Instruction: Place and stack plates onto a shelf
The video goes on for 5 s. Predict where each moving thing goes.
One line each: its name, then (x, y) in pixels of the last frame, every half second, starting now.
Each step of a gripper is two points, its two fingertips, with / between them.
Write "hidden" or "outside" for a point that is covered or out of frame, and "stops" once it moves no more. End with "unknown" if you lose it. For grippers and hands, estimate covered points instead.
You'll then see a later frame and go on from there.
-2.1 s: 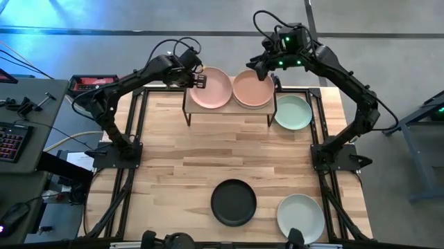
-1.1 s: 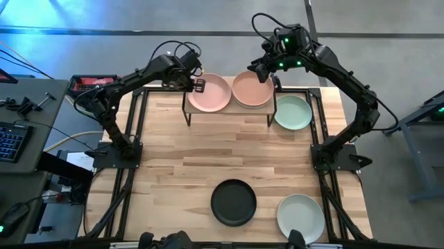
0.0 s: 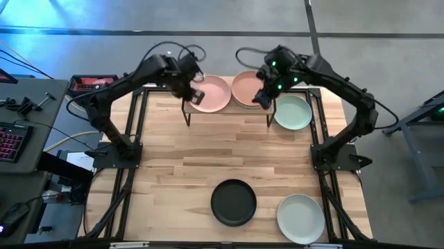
light grey plate: (300, 219) (300, 219) (300, 219) (300, 219) (300, 219) (300, 219) (300, 216) (300, 213) (293, 205) (285, 190) (275, 176)
robot's left gripper: (188, 98)/(191, 99) (192, 124)/(194, 126) (193, 143)/(194, 145) (197, 147)/(198, 149) (198, 147)/(199, 149) (198, 147)/(199, 149) (198, 147)/(199, 149) (198, 147)/(199, 149) (198, 147)/(199, 149) (199, 144)/(200, 146) (199, 135)/(200, 137)
robot's right gripper: (252, 101)/(255, 97) (256, 142)/(260, 138) (266, 178)/(271, 175) (274, 198)/(280, 197) (273, 211)/(279, 209) (274, 216)/(280, 214) (275, 217)/(281, 216) (278, 216)/(278, 216) (274, 212)/(274, 212) (271, 200)/(271, 200) (265, 191)/(265, 191)

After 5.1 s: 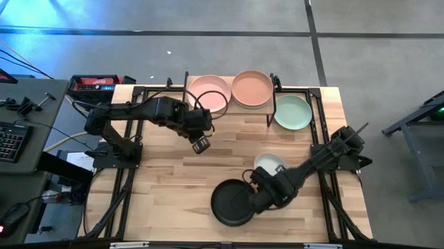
light grey plate: (273, 173) (253, 156) (241, 152) (236, 146) (235, 140) (234, 137) (233, 140) (231, 144) (226, 133) (215, 106) (207, 90)
robot's left gripper: (199, 133)/(200, 135) (198, 120)/(200, 122) (202, 122)/(204, 123) (213, 129)/(217, 131) (212, 130)/(217, 131) (214, 132)/(218, 133) (216, 132)/(216, 132) (214, 131)/(214, 131) (211, 119)/(211, 119) (197, 91)/(197, 91) (186, 77)/(186, 77)
robot's right gripper: (263, 187)/(263, 187) (255, 175)/(255, 175) (252, 171)/(252, 171) (249, 161)/(249, 161) (249, 156)/(249, 156) (248, 153)/(248, 153) (249, 154)/(249, 154) (251, 154)/(250, 150) (255, 154)/(254, 147) (255, 150)/(255, 143) (254, 137)/(255, 131)

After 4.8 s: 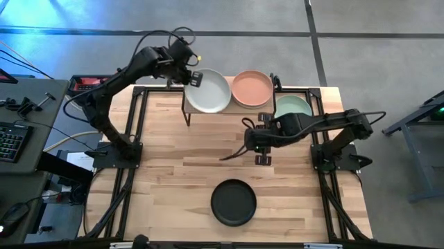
robot's left gripper: (189, 80)/(189, 80) (187, 78)/(187, 78) (189, 81)/(189, 81) (190, 81)/(190, 81) (189, 81)/(191, 81) (187, 80)/(189, 80) (192, 85)/(194, 86) (195, 102)/(197, 103) (196, 124)/(197, 125) (193, 139)/(195, 141) (191, 155)/(192, 157)
robot's right gripper: (254, 144)/(255, 137) (255, 127)/(256, 121) (258, 121)/(259, 114) (259, 121)/(260, 114) (259, 121)/(260, 114) (260, 121)/(261, 115) (263, 123)/(264, 117) (267, 128)/(268, 123) (267, 150)/(269, 144) (265, 172)/(267, 167) (253, 186)/(256, 181)

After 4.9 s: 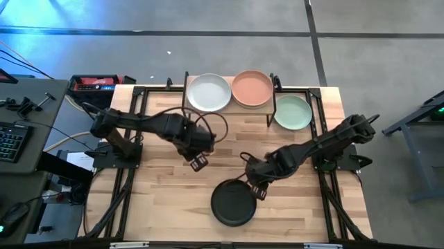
black plate: (234, 203) (234, 203) (234, 203) (234, 203) (234, 203) (234, 203) (236, 201) (239, 198) (242, 195) (242, 186) (241, 172)
robot's left gripper: (192, 152)/(193, 154) (185, 164)/(186, 166) (181, 172)/(183, 173) (186, 178)/(188, 179) (188, 179)/(190, 180) (188, 179)/(190, 180) (190, 177)/(192, 178) (192, 173)/(194, 174) (188, 168)/(190, 169) (184, 156)/(186, 157) (178, 148)/(180, 150)
robot's right gripper: (256, 184)/(258, 178) (256, 187)/(258, 181) (252, 188)/(254, 182) (249, 188)/(251, 183) (247, 188)/(250, 183) (248, 190)/(250, 186) (249, 189)/(249, 188) (247, 183)/(247, 183) (250, 178)/(250, 178) (253, 167)/(253, 167) (254, 153)/(254, 153)

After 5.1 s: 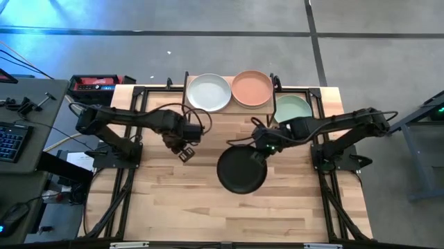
black plate: (241, 169) (239, 160) (238, 151) (235, 146) (233, 146) (231, 145) (226, 147) (224, 136) (219, 120) (214, 104) (209, 88)
robot's left gripper: (176, 146)/(177, 148) (183, 140)/(186, 143) (204, 137)/(207, 140) (211, 135)/(214, 138) (211, 135)/(214, 137) (212, 134)/(212, 134) (209, 135)/(209, 135) (206, 127)/(206, 127) (198, 95)/(198, 95) (185, 80)/(185, 80) (187, 85)/(187, 85)
robot's right gripper: (255, 152)/(255, 152) (254, 144)/(254, 144) (254, 135)/(254, 135) (252, 132)/(252, 132) (250, 132)/(250, 132) (249, 133)/(249, 133) (245, 131)/(248, 129) (249, 117)/(253, 115) (251, 108)/(255, 105) stops

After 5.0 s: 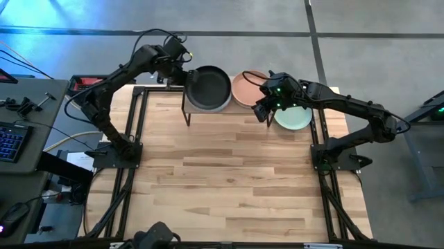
robot's left gripper: (187, 85)/(187, 85) (188, 86)/(188, 86) (190, 88)/(190, 88) (189, 89)/(191, 89) (186, 89)/(189, 89) (184, 78)/(187, 78) (190, 93)/(192, 95) (198, 121)/(199, 123) (198, 132)/(199, 135) (194, 144)/(195, 148) (194, 141)/(195, 145)
robot's right gripper: (252, 107)/(255, 104) (253, 108)/(256, 105) (253, 108)/(256, 105) (253, 108)/(257, 105) (253, 108)/(257, 105) (253, 109)/(257, 105) (267, 117)/(271, 113) (282, 125)/(287, 121) (280, 136)/(284, 132) (289, 129)/(296, 126) (291, 110)/(298, 109)

